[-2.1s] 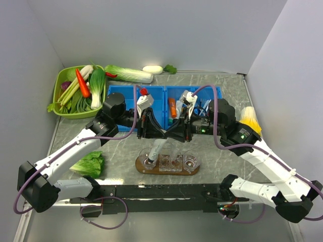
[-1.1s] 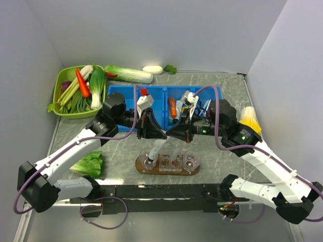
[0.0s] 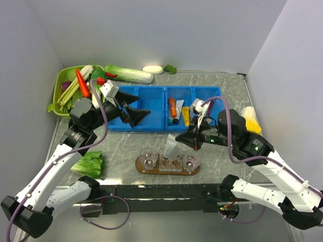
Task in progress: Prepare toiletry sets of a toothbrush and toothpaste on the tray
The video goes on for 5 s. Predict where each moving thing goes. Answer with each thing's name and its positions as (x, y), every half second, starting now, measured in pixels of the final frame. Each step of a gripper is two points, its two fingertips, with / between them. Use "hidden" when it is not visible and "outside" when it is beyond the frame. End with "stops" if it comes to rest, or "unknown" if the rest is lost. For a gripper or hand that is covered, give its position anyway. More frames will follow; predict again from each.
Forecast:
white toothpaste tube with dark cap: (170, 146) (169, 146) (167, 145) (167, 144) (167, 145) (167, 147) (166, 149) (166, 150) stops
robot's left gripper: (139, 97)/(150, 110) (126, 95)/(142, 100) stops
robot's right gripper: (176, 138)/(176, 138) (172, 139)/(172, 139) (170, 138)/(170, 138) (169, 136)/(169, 136) (169, 138)/(169, 138) (168, 139)/(168, 139) (168, 141)/(168, 141) (167, 142)/(167, 142) (166, 144)/(166, 144) (166, 144)/(166, 144) (164, 145)/(167, 141)

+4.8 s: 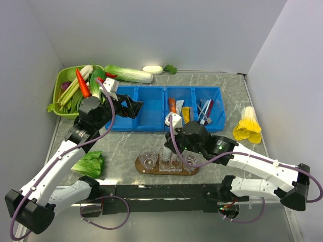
robot's left gripper: (127, 96)/(143, 102) (127, 96)/(143, 102) (125, 95)/(141, 100) (120, 96)/(137, 100) (117, 96)/(134, 99) (115, 97)/(132, 100) (116, 97)/(133, 100) stops
robot's right gripper: (165, 144)/(167, 142) (162, 147)/(170, 138) (161, 141)/(172, 128) (179, 122)/(192, 114) (201, 109)/(212, 108) (206, 111)/(214, 112) (200, 110)/(205, 111) (199, 116)/(204, 118) (200, 117)/(202, 117) (204, 116)/(204, 116) (208, 109)/(208, 109)

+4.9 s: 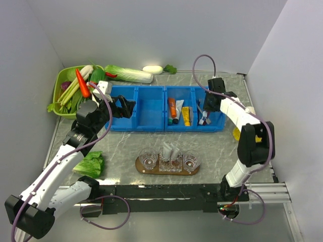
light blue toothbrush: (206, 108) (194, 103) (170, 111) hidden hidden hidden (160, 121) (159, 123) (159, 123) (158, 121) (168, 124)
robot's left gripper: (118, 98)/(135, 101) (123, 99)/(139, 103) (147, 101)/(160, 103) (145, 107)/(160, 106) (153, 108)/(159, 107) (159, 105)/(160, 105) (158, 110)/(159, 110) (151, 105)/(152, 105) (151, 105)/(152, 105) (151, 105)/(152, 105) (131, 99)/(144, 96)
robot's right gripper: (207, 110)/(207, 110) (204, 109)/(204, 109) (177, 130)/(177, 130) (172, 130)/(172, 130) (170, 131)/(170, 131) (170, 130)/(170, 130) (166, 136)/(173, 129) (170, 137)/(182, 128) (167, 138)/(175, 132) (168, 137)/(170, 136) (179, 141)/(181, 139)

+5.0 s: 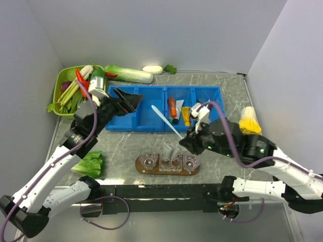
light blue toothbrush: (169, 124) (175, 148) (176, 168) (180, 172) (185, 166) (187, 165) (186, 166) (187, 170) (188, 170) (187, 169) (186, 167)
robot's left gripper: (129, 98)/(142, 95) (113, 95)/(131, 93) (113, 97)/(130, 95) (113, 97)/(130, 95) (113, 97)/(131, 96) (113, 98)/(131, 96) (114, 98)/(132, 97) (115, 99)/(132, 98) (116, 99)/(133, 98) stops
robot's right gripper: (180, 141)/(182, 139) (192, 163)/(193, 160) (193, 179)/(195, 177) (196, 183)/(198, 181) (199, 177)/(201, 176) (200, 176)/(202, 175) (200, 179)/(202, 177) (202, 182)/(204, 181) (202, 182)/(204, 181) (201, 181)/(203, 179) (199, 178)/(201, 176)

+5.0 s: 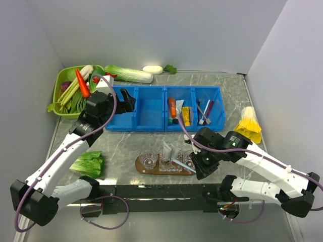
light blue toothbrush: (186, 167) (184, 165) (184, 165) (178, 164) (172, 163) stops
robot's right gripper: (199, 178)/(201, 176) (197, 176)/(199, 174) (195, 174)/(197, 172) (194, 174)/(197, 172) (191, 173)/(198, 168) (191, 172)/(199, 166) (188, 168)/(194, 163) (185, 167)/(191, 162) (185, 168)/(191, 164) (184, 169)/(189, 164) (185, 167)/(187, 166)

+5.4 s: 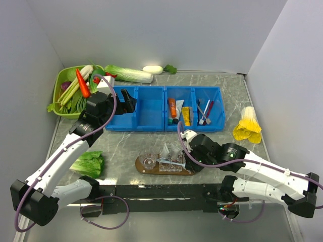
light blue toothbrush: (173, 163) (177, 163) (180, 163) (181, 162) (182, 162) hidden hidden (179, 166) hidden (180, 166) (180, 166)
robot's right gripper: (187, 167)/(188, 166) (190, 167)/(192, 165) (194, 165)/(195, 164) (194, 164)/(196, 163) (192, 164)/(194, 163) (188, 163)/(190, 161) (186, 163)/(188, 162) (185, 163)/(190, 160) (184, 164)/(194, 158) (187, 160)/(199, 153) (190, 141)/(199, 138)

